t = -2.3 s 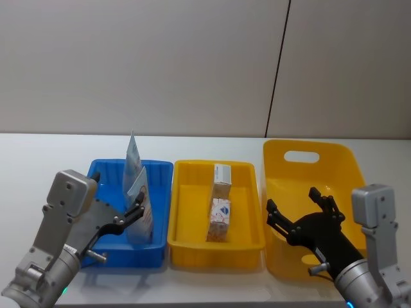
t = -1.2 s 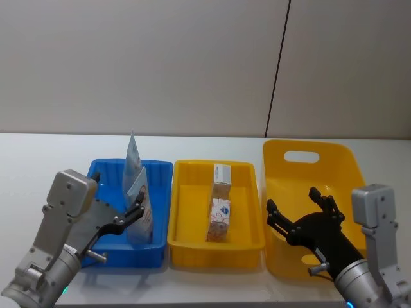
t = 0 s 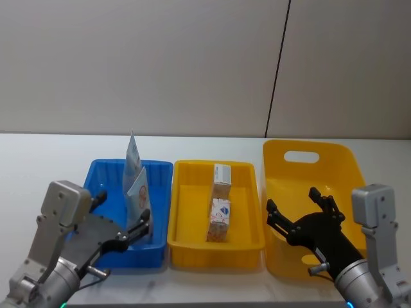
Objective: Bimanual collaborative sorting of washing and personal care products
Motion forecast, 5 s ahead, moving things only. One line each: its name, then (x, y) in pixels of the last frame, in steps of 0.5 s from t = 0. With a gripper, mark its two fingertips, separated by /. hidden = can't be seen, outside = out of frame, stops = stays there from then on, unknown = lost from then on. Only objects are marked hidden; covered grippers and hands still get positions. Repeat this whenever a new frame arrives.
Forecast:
light blue tube with red logo: (139, 210) (139, 210) (139, 210) (139, 210) (142, 209) (144, 207) (144, 204) (141, 203) (139, 200) (139, 194) (143, 172)
robot's left gripper: (106, 192)/(147, 212) (115, 209)/(153, 226) (118, 207)/(154, 221) (122, 199)/(157, 211) (132, 196)/(163, 207) (142, 197)/(159, 203) (144, 194)/(157, 199) (141, 170)/(145, 172) (141, 160)/(142, 160) (141, 156)/(142, 157) (139, 129)/(141, 130)

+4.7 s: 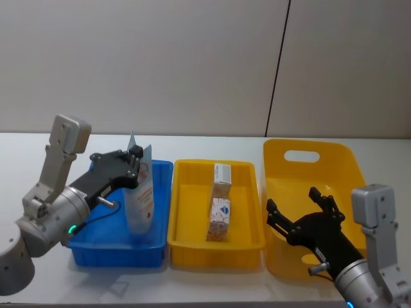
light blue tube with red logo: (139, 191) (145, 159) (171, 137) (189, 138) (196, 144) (199, 147) (199, 148) (199, 148) (199, 148) (198, 148) (195, 150)
robot's left gripper: (139, 150)/(140, 150) (145, 116)/(146, 117) (171, 96)/(172, 96) (192, 95)/(193, 95) (201, 98)/(202, 99) (203, 100)/(204, 100) stops
robot's right gripper: (269, 201)/(311, 188) (269, 201)/(311, 188) (269, 201)/(311, 188) (269, 201)/(311, 188) (267, 201)/(308, 188) (249, 197)/(288, 182) (226, 185)/(264, 169) (199, 178)/(237, 159) (178, 176)/(216, 156) (165, 166)/(202, 147) (166, 157)/(189, 146)

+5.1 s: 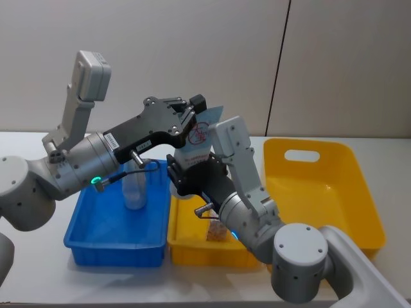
light blue tube with red logo: (194, 150) (195, 150) (213, 148) (271, 137) (330, 127) (348, 136) (338, 158) (332, 174) (329, 190) (328, 203) (329, 204)
robot's left gripper: (204, 100)/(205, 101) (203, 96)/(210, 103) (198, 88)/(219, 109) (194, 85)/(222, 114) stops
robot's right gripper: (167, 156)/(187, 147) (176, 155)/(186, 150) (195, 151)/(204, 147) (243, 136)/(253, 133) (313, 122)/(323, 120) (337, 139)/(348, 138) (323, 163)/(332, 161) (316, 172)/(332, 168) (306, 177)/(341, 168) (304, 178)/(343, 168) (304, 173)/(344, 163)

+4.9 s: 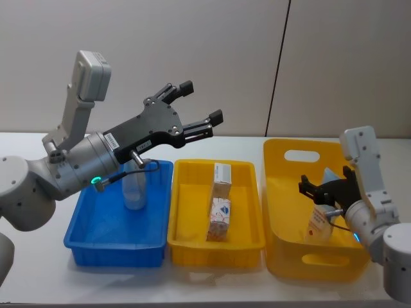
robot's left gripper: (194, 85)/(222, 114) (194, 85)/(222, 114) (183, 99)/(213, 127) (161, 125)/(195, 150) (138, 146)/(175, 169) (113, 166)/(152, 187) (100, 175)/(141, 196) stops
robot's right gripper: (304, 176)/(343, 167) (304, 153)/(345, 144) (308, 116)/(353, 108) (299, 132)/(342, 124) (276, 184)/(318, 172) (269, 201)/(311, 188) (269, 201)/(310, 188) (248, 198)/(289, 183) (219, 203)/(259, 187) (204, 215)/(243, 201) (198, 220)/(237, 207)

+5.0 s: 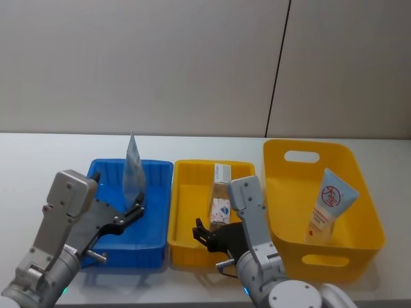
pink patterned carton: (218, 220) (218, 220) (216, 220) (212, 221) (213, 211) (220, 174) (260, 124) (308, 113) (317, 141) (311, 174) (301, 203)
robot's right gripper: (198, 220)/(237, 207) (197, 219)/(235, 208) (193, 217)/(228, 208) (200, 215)/(218, 210) (204, 203)/(218, 199) (211, 163)/(226, 161) (255, 104)/(271, 104) (315, 93)/(332, 94) (314, 125)/(330, 125) (304, 163)/(319, 161) (301, 178)/(318, 175)

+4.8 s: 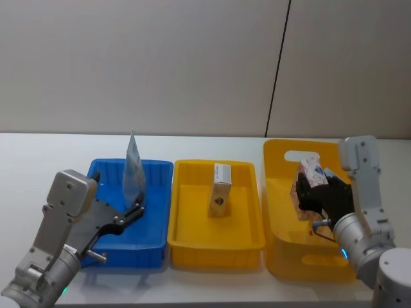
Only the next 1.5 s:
pink patterned carton: (310, 189) (288, 223) stops
robot's right gripper: (303, 173)/(318, 171) (295, 181)/(323, 176) (288, 182)/(330, 174) (285, 158)/(327, 151)

